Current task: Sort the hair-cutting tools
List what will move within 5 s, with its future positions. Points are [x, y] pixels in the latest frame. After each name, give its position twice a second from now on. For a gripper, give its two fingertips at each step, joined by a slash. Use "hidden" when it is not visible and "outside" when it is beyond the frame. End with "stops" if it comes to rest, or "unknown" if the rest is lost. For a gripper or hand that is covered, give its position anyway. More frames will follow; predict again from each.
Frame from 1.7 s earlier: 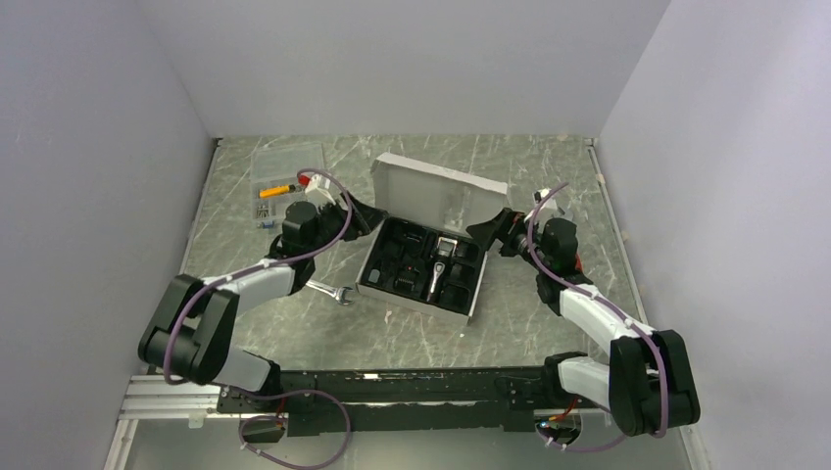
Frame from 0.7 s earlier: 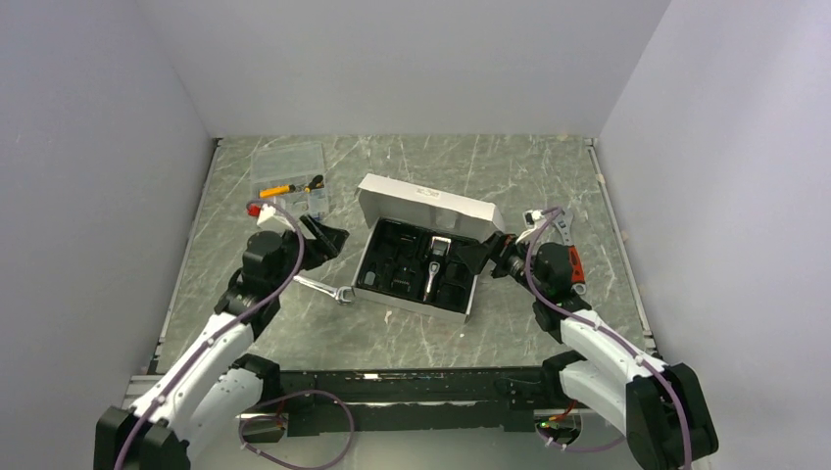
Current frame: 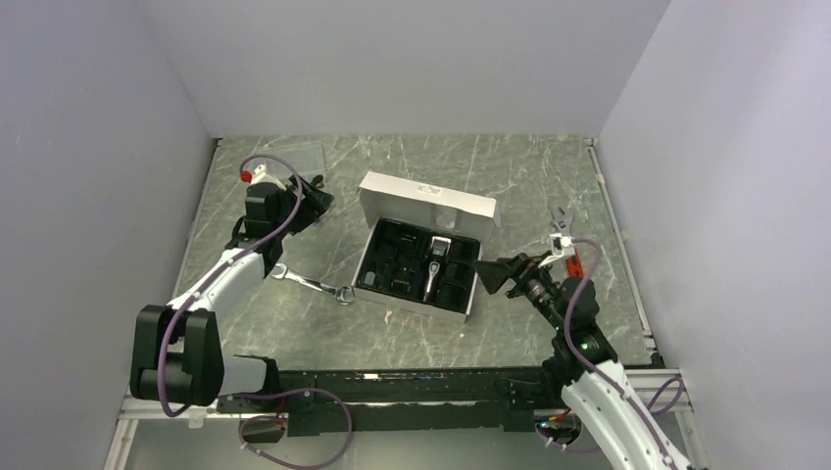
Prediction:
white hair clipper box: [423, 245] [423, 245] [423, 246] [423, 248] [425, 254] [428, 259] [430, 263] [431, 264] [434, 270] [436, 281] [436, 283]
robot's left gripper: [311, 212]/[331, 196] [320, 194]/[334, 181] [353, 193]/[363, 186] [367, 198]/[377, 192] [367, 205]/[377, 199] [370, 206]/[381, 201] [370, 210]/[382, 204] [370, 210]/[382, 204] [376, 212]/[387, 206] [391, 229]/[403, 224] [378, 234]/[394, 226]
robot's right gripper: [475, 260]/[499, 258] [514, 252]/[516, 253] [498, 238]/[498, 238] [484, 235]/[484, 235] [486, 243]/[486, 243] [490, 248]/[491, 248] [491, 252]/[498, 254] [494, 251]/[515, 256] [499, 249]/[520, 260] [496, 250]/[517, 261] [507, 251]/[532, 266]

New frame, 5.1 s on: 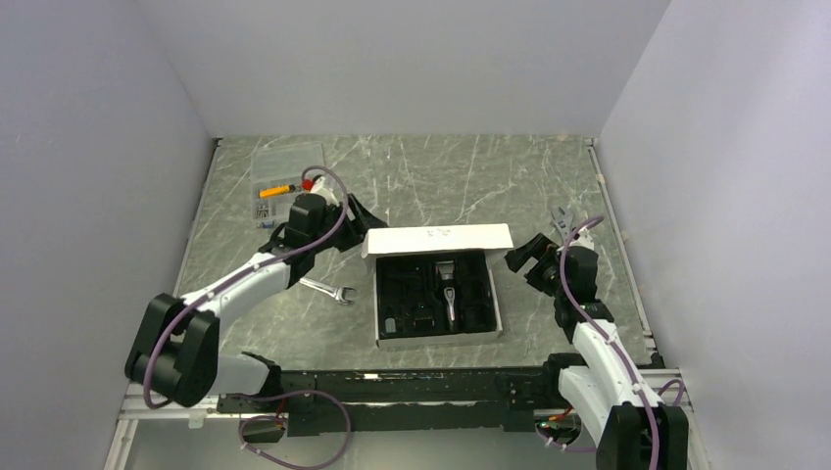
robot's left gripper: [368, 235]/[386, 225] [365, 265]/[382, 256] [371, 260]/[389, 250] [324, 244]/[345, 227] [323, 280]/[342, 264] [325, 278]/[344, 262] [328, 264]/[347, 248] [328, 252]/[347, 236] [328, 244]/[346, 227] [338, 232]/[355, 217] [354, 234]/[371, 222]
robot's right gripper: [506, 254]/[530, 270] [499, 274]/[520, 291] [477, 283]/[496, 300] [478, 286]/[498, 301] [482, 289]/[488, 293] [484, 289]/[485, 289] [480, 285]/[481, 285] [477, 284]/[490, 292] [506, 261]/[512, 265] [492, 234]/[502, 239] [486, 244]/[496, 247]

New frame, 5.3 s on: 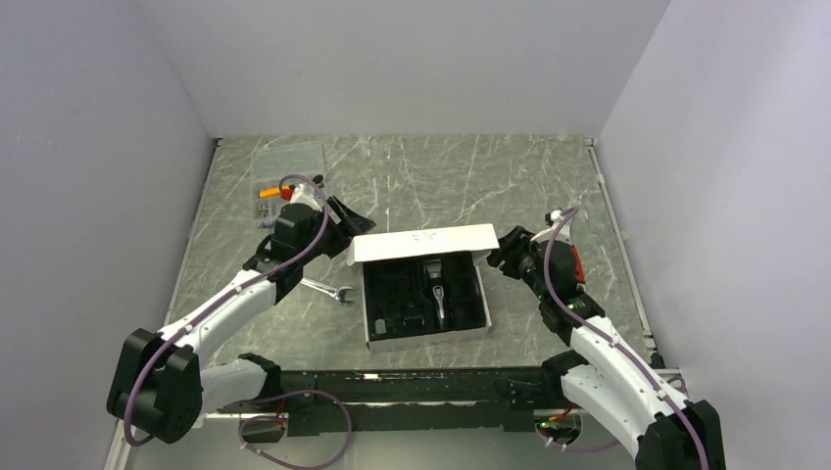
white hair clipper box: [425, 283] [424, 282] [423, 280] [423, 279] [420, 278] [416, 281] [415, 276] [415, 270] stops
robot's left gripper: [355, 236]/[373, 223] [329, 247]/[347, 230] [328, 259]/[345, 243] [332, 259]/[348, 243] [336, 259]/[351, 243] [348, 249]/[364, 234] [337, 260]/[357, 241] [292, 269]/[316, 248] [294, 272]/[319, 264] [321, 269]/[350, 270] [338, 250]/[365, 251]
robot's right gripper: [484, 243]/[501, 250] [494, 269]/[510, 277] [481, 291]/[493, 295] [481, 292]/[484, 293] [477, 288]/[480, 290] [474, 286]/[477, 288] [474, 285]/[477, 287] [474, 283]/[478, 285] [472, 268]/[494, 272] [473, 250]/[500, 251] [469, 236]/[485, 236]

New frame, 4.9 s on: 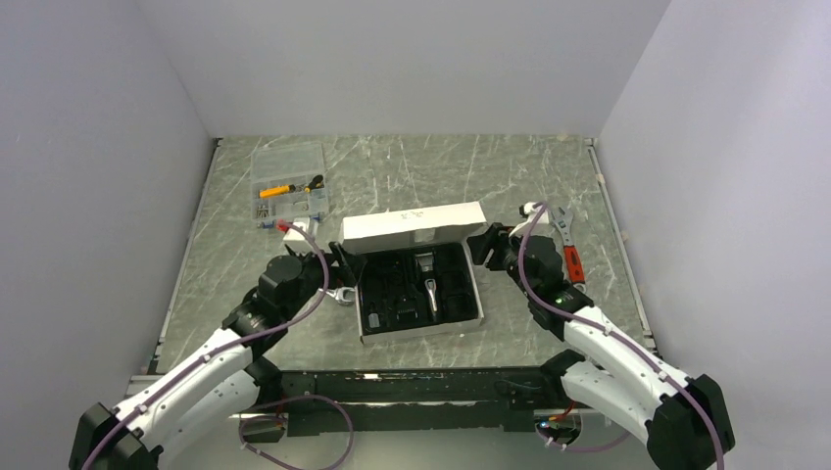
white hair clipper box: [415, 269] [414, 265] [415, 268] [417, 271] [417, 273] [418, 274] [419, 282] [419, 285] [419, 291] stops
robot's left gripper: [336, 254]/[364, 256] [346, 241]/[369, 242] [353, 233]/[374, 234] [346, 235]/[370, 236] [355, 250]/[369, 251] [356, 252]/[369, 253] [348, 269]/[367, 270] [298, 292]/[331, 278] [272, 266]/[306, 246] [357, 283]/[369, 282] [359, 300]/[371, 299]
robot's right gripper: [469, 238]/[488, 238] [472, 235]/[475, 235] [475, 239]/[476, 239] [478, 250]/[479, 250] [476, 254]/[477, 254] [477, 255]/[478, 255] [475, 264]/[483, 265] [485, 270]/[509, 273] [530, 240]/[553, 250] [460, 282]/[470, 284] [456, 292]/[472, 297]

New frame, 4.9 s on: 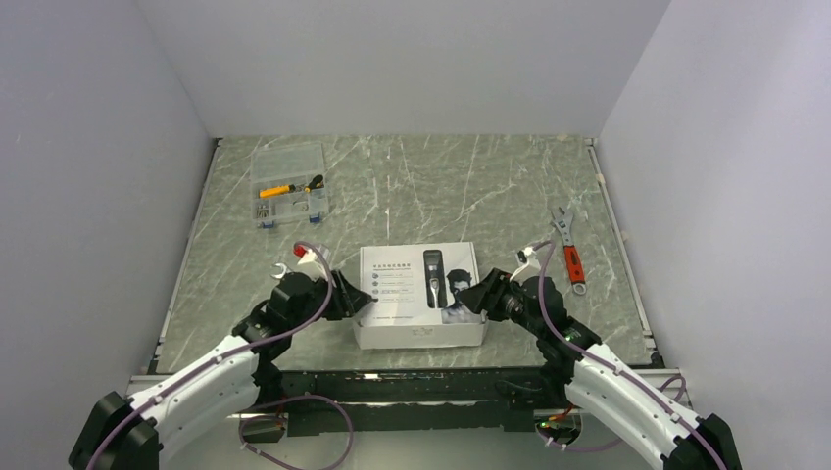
white hair clipper box: [419, 296] [423, 295] [428, 293] [426, 280] [423, 267] stops
robot's left gripper: [358, 299]/[370, 298] [355, 302]/[369, 299] [367, 296]/[380, 294] [362, 282]/[374, 280] [361, 265]/[378, 260] [339, 263]/[347, 258] [353, 270]/[359, 267] [356, 273]/[361, 270] [349, 276]/[355, 274] [353, 278]/[357, 277] [353, 284]/[356, 283]
robot's right gripper: [458, 294]/[473, 298] [464, 290]/[484, 296] [467, 302]/[487, 309] [459, 294]/[477, 299] [456, 283]/[479, 288] [483, 267]/[494, 271] [482, 286]/[493, 291] [476, 277]/[487, 283] [474, 275]/[486, 279] [467, 277]/[479, 281] [485, 281]/[490, 283]

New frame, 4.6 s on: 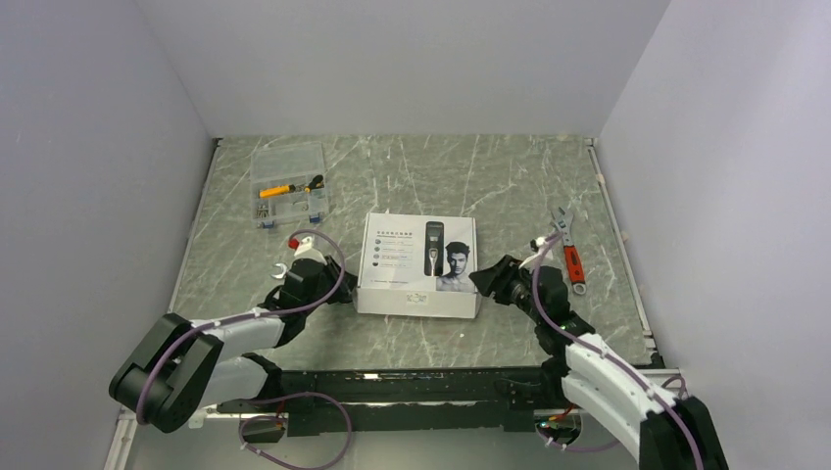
white hair clipper box: [418, 265] [418, 265] [417, 266] [421, 266] [424, 267] [423, 267] [422, 267] [422, 262] [426, 248] [427, 244] [428, 241]
robot's left gripper: [353, 279]/[357, 278] [353, 284]/[356, 282] [355, 282]/[359, 281] [368, 270]/[369, 270] [345, 271]/[345, 271] [361, 275]/[361, 275] [363, 281]/[363, 281] [363, 279]/[363, 279] [362, 248]/[362, 248] [361, 246]/[361, 246] [363, 239]/[363, 239]
robot's right gripper: [471, 274]/[485, 277] [484, 288]/[488, 290] [477, 281]/[481, 282] [469, 270]/[472, 270] [493, 271]/[495, 272] [482, 283]/[483, 283] [479, 283]/[480, 284] [481, 274]/[481, 274] [488, 241]/[489, 241] [488, 239]/[489, 239] [489, 232]/[490, 232]

